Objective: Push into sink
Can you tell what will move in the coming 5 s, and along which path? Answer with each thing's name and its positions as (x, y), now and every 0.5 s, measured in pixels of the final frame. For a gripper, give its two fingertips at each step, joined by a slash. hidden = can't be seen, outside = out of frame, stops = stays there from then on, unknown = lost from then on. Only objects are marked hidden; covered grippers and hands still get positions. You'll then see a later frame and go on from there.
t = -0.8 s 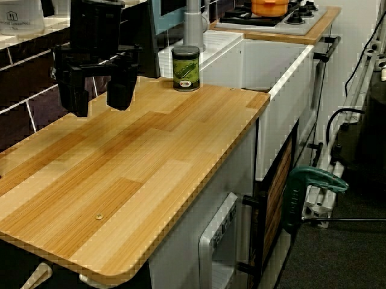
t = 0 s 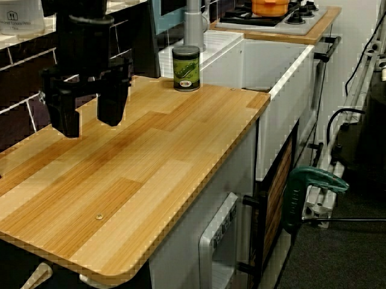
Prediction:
black gripper: (71, 135)/(110, 124) (83, 129)/(119, 119) (95, 122)/(128, 113) (108, 113)/(138, 106) (124, 100)/(152, 94) (134, 95)/(160, 90) (145, 91)/(169, 88) (155, 90)/(179, 88) (166, 89)/(188, 88) (168, 90)/(193, 87) (184, 78)/(209, 77)

